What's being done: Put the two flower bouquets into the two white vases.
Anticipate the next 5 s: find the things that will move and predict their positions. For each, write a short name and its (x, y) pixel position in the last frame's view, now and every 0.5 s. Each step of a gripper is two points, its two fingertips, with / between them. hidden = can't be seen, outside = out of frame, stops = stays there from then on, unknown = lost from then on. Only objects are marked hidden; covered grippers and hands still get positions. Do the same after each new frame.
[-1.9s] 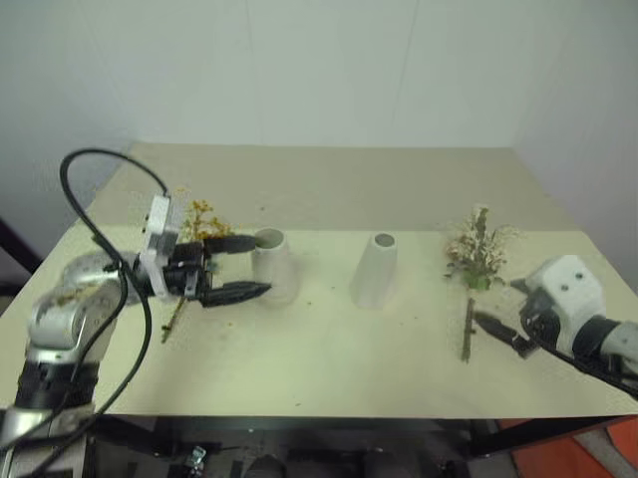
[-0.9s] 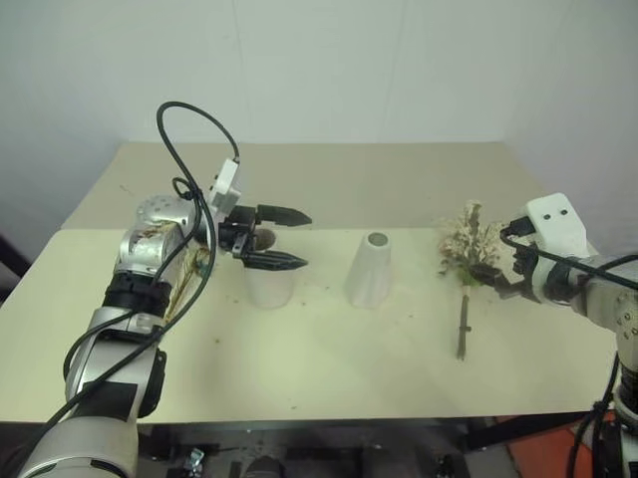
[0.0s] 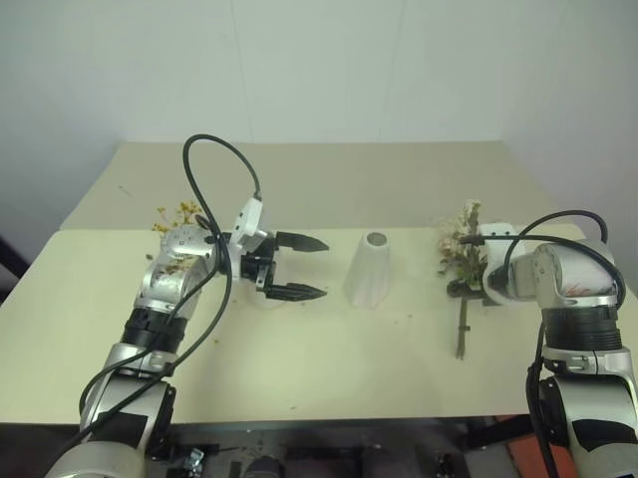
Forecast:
pink rose and white flower bouquet: (472, 269) (461, 268) (547, 112) (533, 52) (447, 62) (442, 72) (439, 78) (442, 78) (440, 79) (426, 87) (412, 94)
left gripper: (330, 248)/(328, 294) (329, 246)/(328, 291) (325, 231)/(328, 276) (311, 237)/(319, 278) (304, 239)/(314, 279) (302, 242)/(313, 281) (302, 239)/(313, 279) stops
right gripper: (447, 290)/(453, 285) (458, 288)/(452, 277) (501, 186)/(506, 181) (494, 86)/(501, 82) (403, 116)/(411, 115) (392, 136)/(399, 135) (392, 144)/(399, 143) (396, 142)/(403, 141) (396, 145)/(403, 143) (385, 159)/(392, 155) (373, 173)/(381, 168)

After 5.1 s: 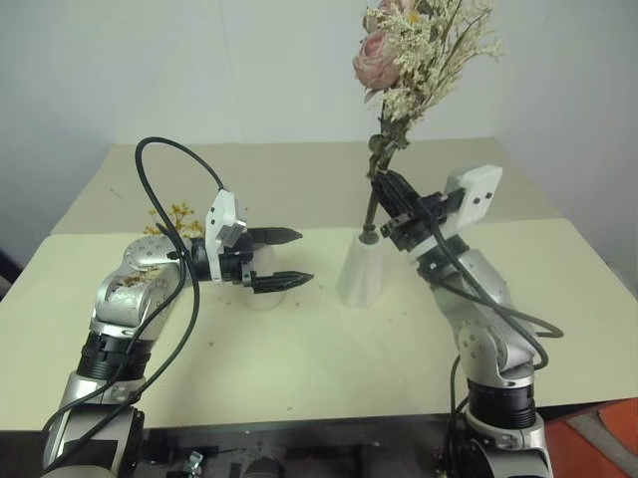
pink rose and white flower bouquet: (409, 96) (397, 108) (397, 119) (389, 130) (370, 149) (373, 158) (380, 159) stops
yellow flower bouquet: (185, 259) (185, 259) (185, 259) (185, 259) (185, 259) (185, 259) (185, 259) (185, 259) (185, 259) (159, 176) (122, 76)
left gripper: (303, 236)/(314, 276) (302, 237)/(314, 277) (303, 236)/(315, 276) (303, 236)/(315, 276) (278, 229)/(296, 262) (215, 211)/(249, 231) (185, 302)/(188, 299) (206, 293)/(209, 290) (203, 293)/(207, 290) (180, 215)/(182, 215) (157, 121)/(158, 125)
right gripper: (371, 175)/(379, 170) (365, 190)/(374, 185) (357, 200)/(384, 190) (349, 214)/(390, 200) (353, 253)/(388, 229) (368, 292)/(395, 250) (352, 321)/(365, 275) (336, 330)/(348, 283) (332, 332)/(348, 286) (332, 318)/(351, 276) (331, 302)/(355, 263)

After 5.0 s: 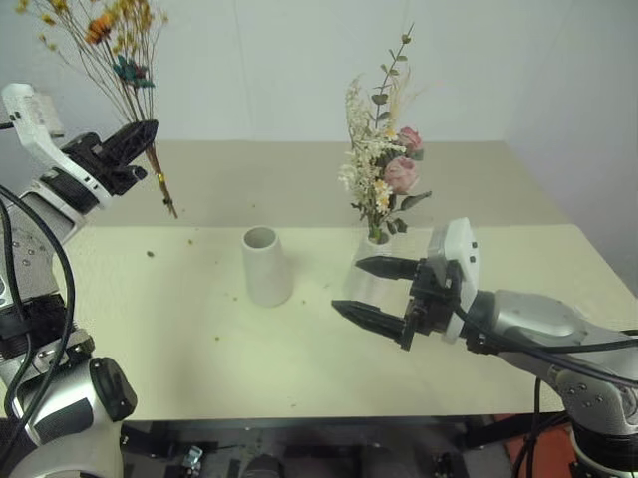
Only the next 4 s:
yellow flower bouquet: (122, 76) (176, 86) (230, 97) (257, 124) (259, 156) (260, 188) (260, 201) stops
left gripper: (157, 121)/(158, 125) (201, 134)/(202, 139) (246, 148)/(247, 152) (256, 160)/(258, 167) (232, 166)/(237, 179) (208, 171)/(215, 190) (189, 189)/(192, 217) (184, 215)/(189, 249) (179, 240)/(185, 281)
right gripper: (331, 302)/(355, 263) (333, 301)/(360, 263) (335, 301)/(366, 264) (337, 301)/(368, 266) (335, 303)/(366, 267) (334, 305)/(365, 269) (354, 309)/(383, 273) (404, 318)/(433, 279) (454, 326)/(482, 286)

